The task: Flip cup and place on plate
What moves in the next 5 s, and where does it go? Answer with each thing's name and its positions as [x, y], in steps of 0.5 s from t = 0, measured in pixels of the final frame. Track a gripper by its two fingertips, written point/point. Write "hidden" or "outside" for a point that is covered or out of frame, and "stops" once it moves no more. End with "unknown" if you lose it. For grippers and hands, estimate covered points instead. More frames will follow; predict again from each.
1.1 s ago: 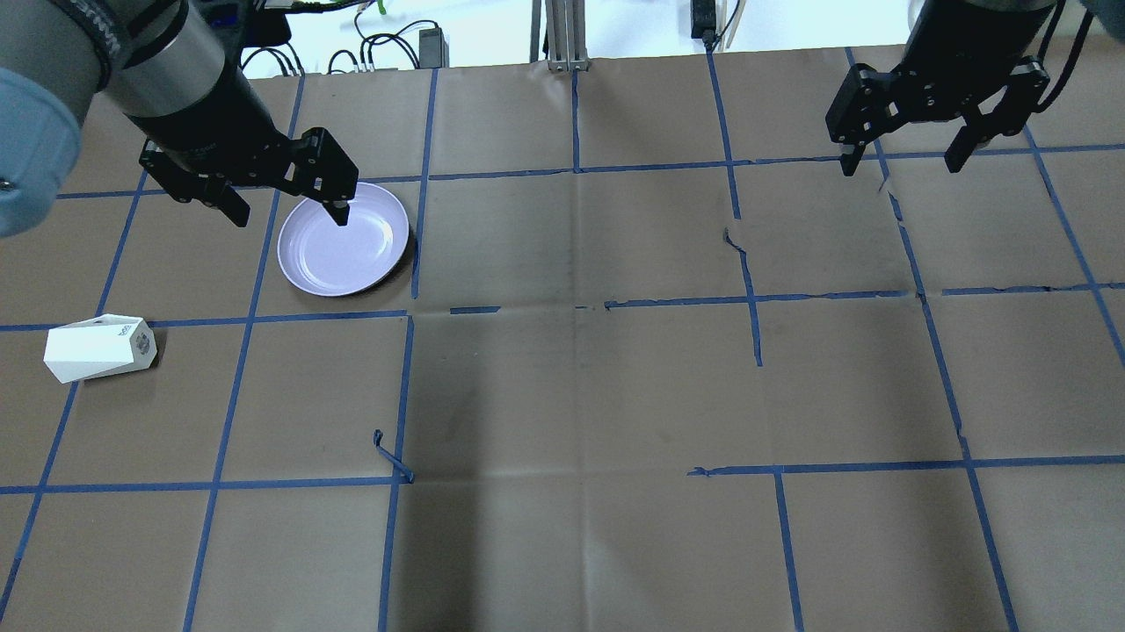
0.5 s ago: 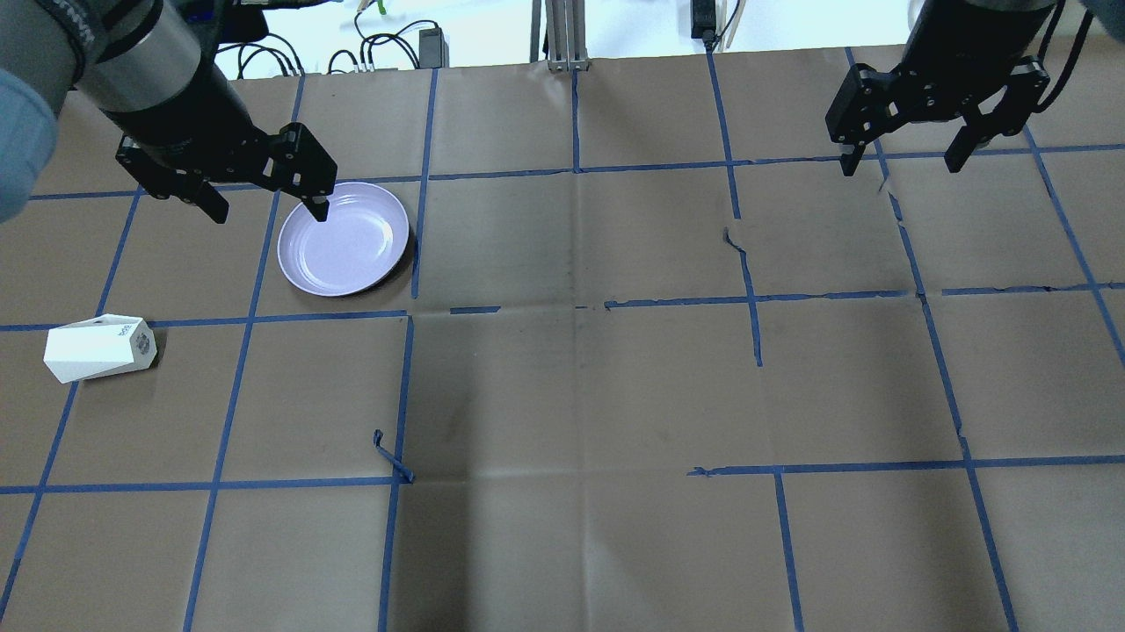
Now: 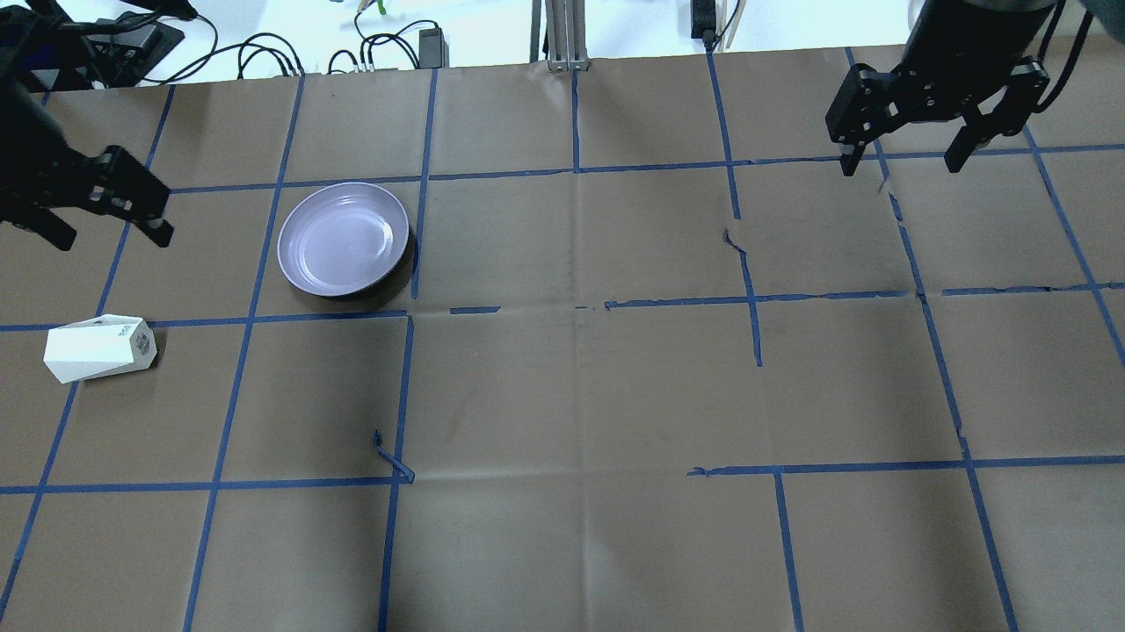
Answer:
white faceted cup: [100, 348] [100, 348] [100, 348] [100, 348] [101, 344] [104, 310] [107, 276] [141, 246] [249, 222] [297, 228] [315, 233]
robot's left gripper: [71, 246]/[162, 242] outside outside outside/[13, 320] [51, 353]/[60, 337] [81, 351]/[82, 344] [72, 305]/[72, 303] [129, 235]/[132, 233] [264, 211]/[270, 211] [316, 230]/[321, 231] [332, 238]/[337, 240]

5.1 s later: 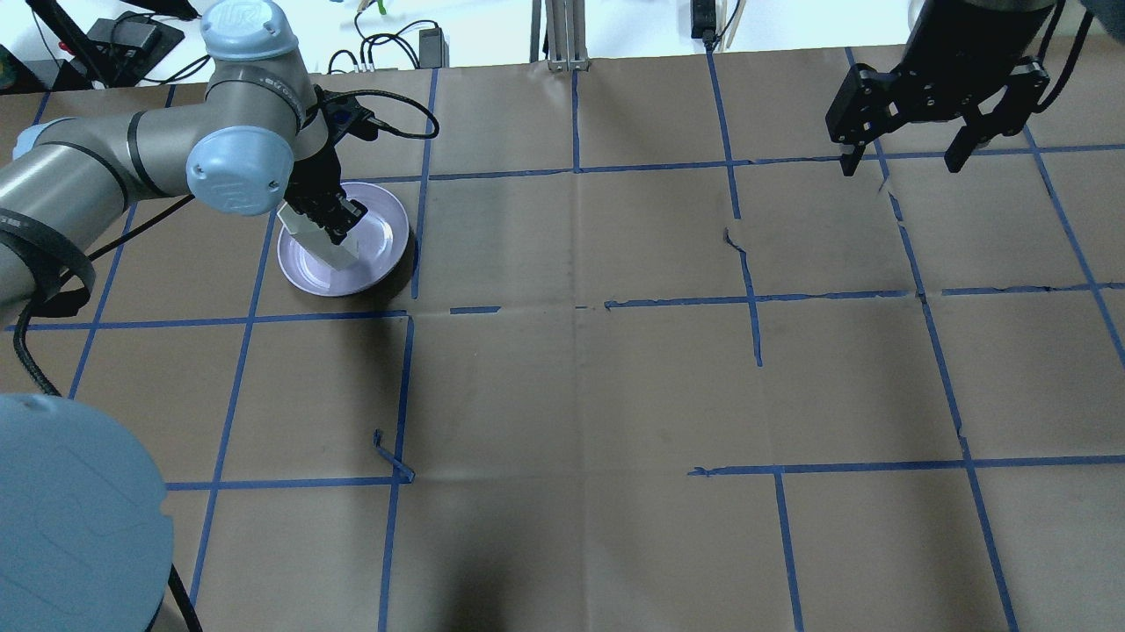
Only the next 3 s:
robot's left gripper: [334, 238]/[339, 241] [341, 242]/[345, 245] [332, 234]/[360, 249] [316, 184]/[376, 208] [332, 157]/[408, 169] [292, 168]/[378, 173] [236, 204]/[324, 197]

